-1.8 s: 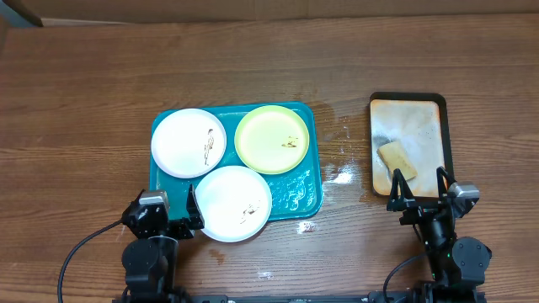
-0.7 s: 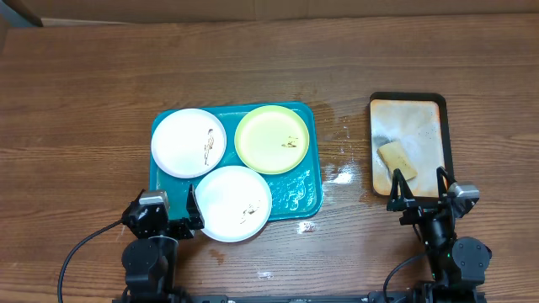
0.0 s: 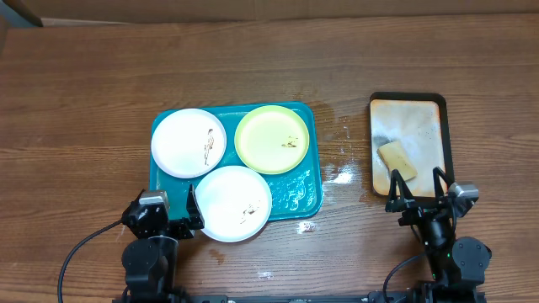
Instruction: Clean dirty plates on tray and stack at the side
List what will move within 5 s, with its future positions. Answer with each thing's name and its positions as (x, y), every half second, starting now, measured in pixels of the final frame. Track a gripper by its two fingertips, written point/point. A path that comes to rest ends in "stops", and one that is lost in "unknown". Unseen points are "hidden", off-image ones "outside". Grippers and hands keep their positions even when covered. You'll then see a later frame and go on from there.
robot's right gripper: (394, 171)/(433, 169) (401, 161)/(441, 165) (396, 151)/(438, 168) (391, 150)/(433, 163) (418, 119)/(465, 125) (408, 150)/(451, 159) (384, 151)/(421, 163) (382, 157)/(415, 168) (383, 154)/(418, 165) (388, 158)/(405, 163) (397, 161)/(397, 161)

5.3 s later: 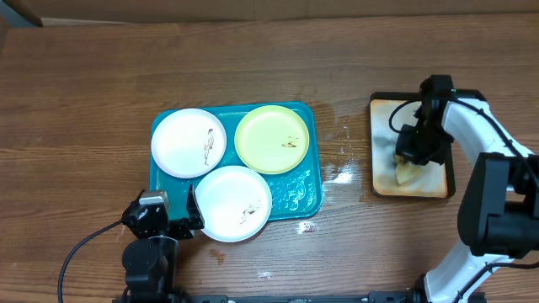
yellow sponge: (408, 167) (435, 155) (440, 150) (433, 147) (432, 142) (431, 141) (428, 141) (411, 139) stops
robot's right gripper: (408, 161)/(409, 161) (442, 142)/(442, 142) (450, 139)/(450, 139) (417, 132)/(435, 134) (433, 137)/(450, 142) (416, 144)/(437, 151) (424, 146)/(424, 146) (404, 147)/(404, 147) (390, 140)/(426, 147) (387, 127)/(426, 131) (391, 123)/(428, 121)

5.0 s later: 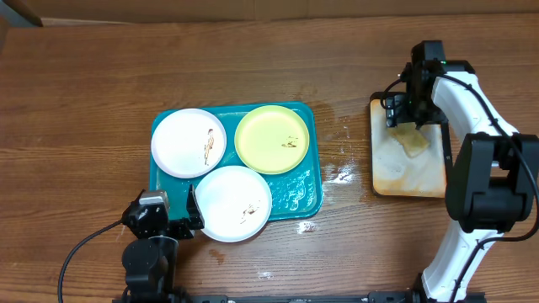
robot's right gripper: (391, 123)/(428, 121) (382, 126)/(418, 121) (372, 133)/(404, 124) (392, 132)/(426, 127) (398, 135)/(421, 131) (392, 135)/(418, 131) (395, 135)/(421, 130) (396, 136)/(422, 131) (404, 134)/(413, 133) (408, 134)/(408, 135) (410, 132)/(410, 132)

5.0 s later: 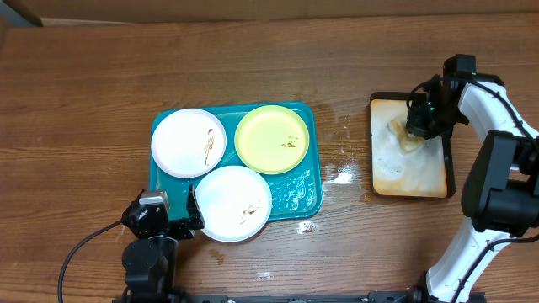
yellow sponge: (407, 133) (408, 132) (406, 130) (404, 128) (402, 127) stops
robot's right gripper: (410, 132)/(410, 132) (417, 140)/(417, 140) (404, 127)/(436, 147) (403, 126)/(437, 142) (400, 113)/(436, 121) (388, 118)/(419, 118) (386, 125)/(416, 124) (386, 134)/(416, 133) (388, 131)/(415, 129) (394, 132)/(429, 128) (375, 138)/(409, 129)

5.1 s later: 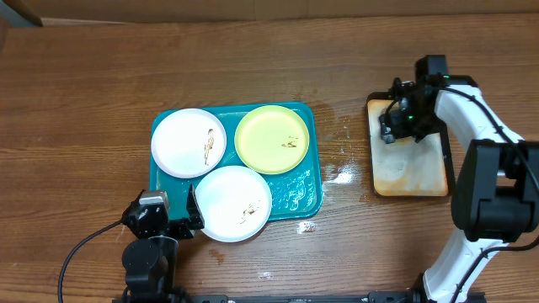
robot's right gripper: (383, 137)/(413, 130) (388, 130)/(420, 125) (383, 120)/(413, 115) (381, 118)/(408, 115) (378, 125)/(406, 122) (380, 122)/(410, 119) (381, 114)/(412, 111) (383, 117)/(412, 114) (383, 117)/(412, 115) stops

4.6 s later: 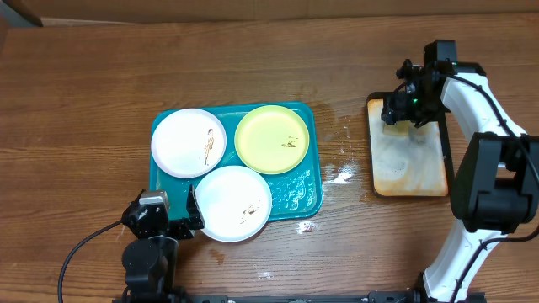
yellow sponge: (397, 120) (397, 120) (398, 120) (399, 117) (400, 121) (398, 132) (396, 133) (395, 135) (396, 133) (394, 133) (400, 129)
robot's left gripper: (146, 192)/(190, 187) (146, 192)/(190, 187) (146, 192)/(190, 187) (146, 192)/(190, 187) (146, 192)/(190, 187) (146, 192)/(190, 186) (156, 185)/(201, 186) (152, 193)/(200, 192) (188, 183)/(227, 180) (201, 169)/(224, 166) (206, 155)/(222, 153)
robot's right gripper: (383, 119)/(411, 117) (383, 120)/(409, 118) (390, 120)/(404, 119) (398, 121)/(398, 121) (403, 115)/(403, 115) (398, 132)/(398, 132) (398, 133)/(398, 133) (396, 136)/(396, 136) (397, 133)/(397, 133) (394, 138)/(394, 138) (398, 135)/(399, 135)

